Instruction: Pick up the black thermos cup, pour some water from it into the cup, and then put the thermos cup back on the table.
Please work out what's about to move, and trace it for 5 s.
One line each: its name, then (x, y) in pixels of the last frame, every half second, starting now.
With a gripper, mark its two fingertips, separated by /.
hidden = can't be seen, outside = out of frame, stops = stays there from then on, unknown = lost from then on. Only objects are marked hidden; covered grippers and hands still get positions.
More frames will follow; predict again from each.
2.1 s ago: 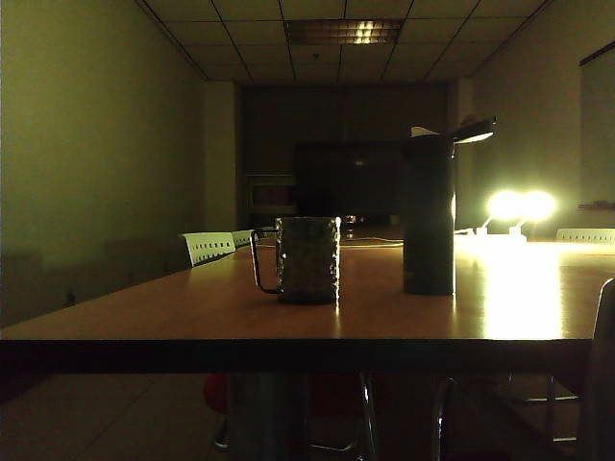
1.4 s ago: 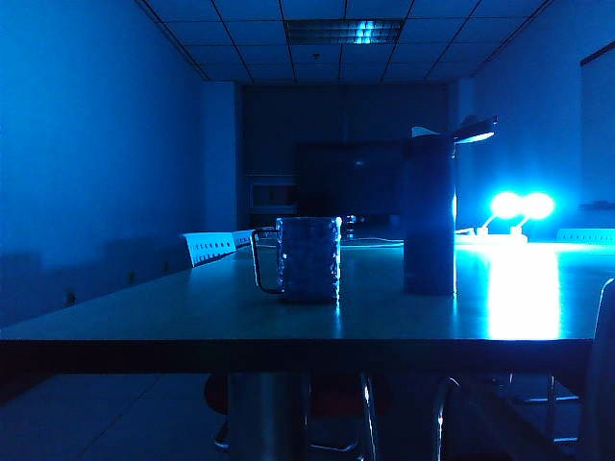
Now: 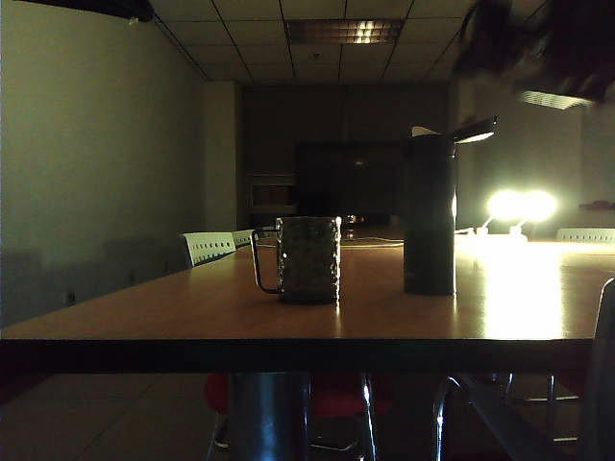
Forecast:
black thermos cup: (430, 212) (430, 212) (430, 212) (430, 212) (430, 212) (430, 212) (431, 211) (417, 205) (397, 207) (397, 212) (398, 214)
robot's left gripper: (151, 17)/(151, 17) (151, 15)/(151, 15) (155, 12)/(155, 12) (155, 12)/(155, 12) (154, 15)/(154, 15) (153, 22)/(153, 22) (156, 15)/(156, 15) outside outside stops
robot's right gripper: (450, 72)/(511, 91) (413, 146)/(471, 158) (407, 183)/(459, 194) (400, 192)/(448, 202) (398, 218)/(445, 225) (400, 216)/(435, 220) (402, 213)/(436, 217) (380, 208)/(416, 202) (365, 218)/(399, 203) (366, 223)/(399, 206) (367, 228)/(398, 207)

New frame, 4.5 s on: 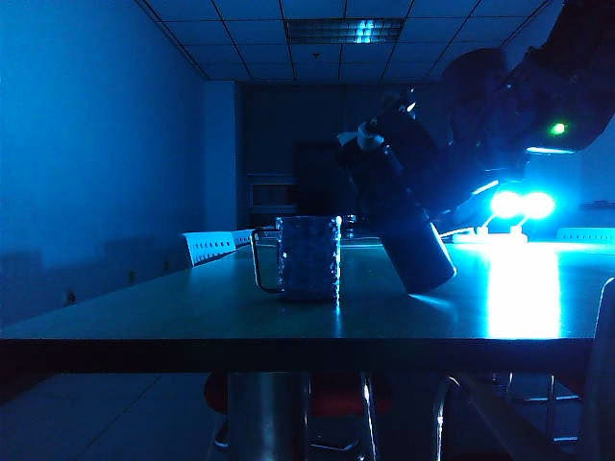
black thermos cup: (397, 212) (398, 214) (397, 212) (395, 209) (396, 207) (397, 199) (396, 194) (396, 191) stops
robot's left gripper: outside outside outside outside outside outside outside (154, 15)/(154, 15) stops
robot's right gripper: (366, 222)/(399, 205) (367, 228)/(398, 207) (372, 231)/(398, 202) (374, 230)/(393, 194) (379, 232)/(391, 191) (382, 222)/(391, 180) (383, 222)/(388, 179) (383, 216)/(387, 172) stops

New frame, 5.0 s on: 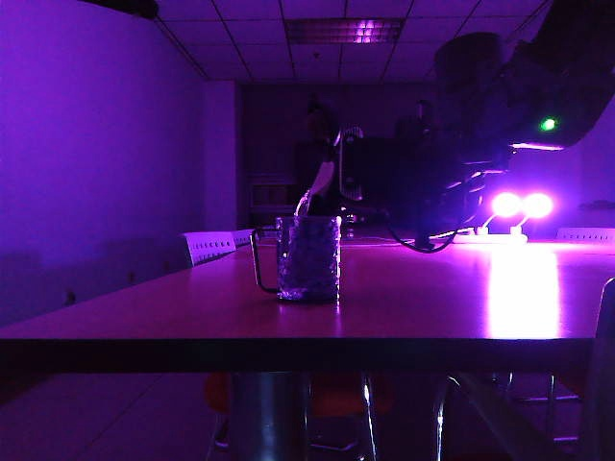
robot's right gripper: (386, 214)/(388, 170) (387, 214)/(389, 170) (388, 214)/(389, 170) (388, 214)/(389, 170) (388, 214)/(389, 170) (388, 214)/(389, 170) (388, 215)/(388, 170) (388, 215)/(388, 170) (389, 216)/(388, 172) (380, 219)/(387, 176) (372, 216)/(393, 182)

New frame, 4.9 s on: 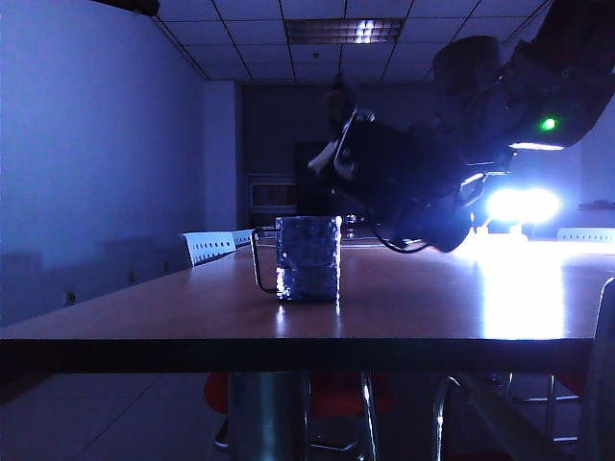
black thermos cup: (393, 194) (409, 192) (433, 185) (431, 175) (435, 191) (443, 210) (442, 212) (442, 212) (442, 212) (437, 213) (436, 213)
robot's left gripper: (155, 11)/(155, 11) (156, 10)/(156, 10) (156, 9)/(156, 9) (158, 8)/(158, 8) (162, 6)/(162, 6) (162, 5)/(162, 5) (162, 5)/(162, 5) (163, 5)/(163, 5) outside outside outside
robot's right gripper: (374, 218)/(389, 180) (381, 205)/(414, 183) (406, 189)/(441, 187) (397, 177)/(432, 176) (399, 199)/(433, 197) (413, 211)/(448, 213) (415, 215)/(450, 217) (406, 188)/(452, 192) (417, 183)/(462, 192) (414, 199)/(458, 213) (421, 182)/(466, 198)

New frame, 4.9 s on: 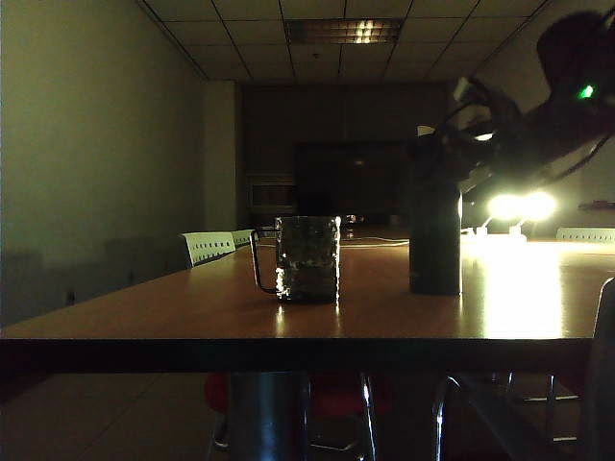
robot's left gripper: outside outside outside outside (167, 57)/(167, 57) (65, 40)/(65, 40) outside outside stops
robot's right gripper: (417, 185)/(462, 200) (467, 157)/(486, 166) outside outside outside outside outside outside outside outside outside

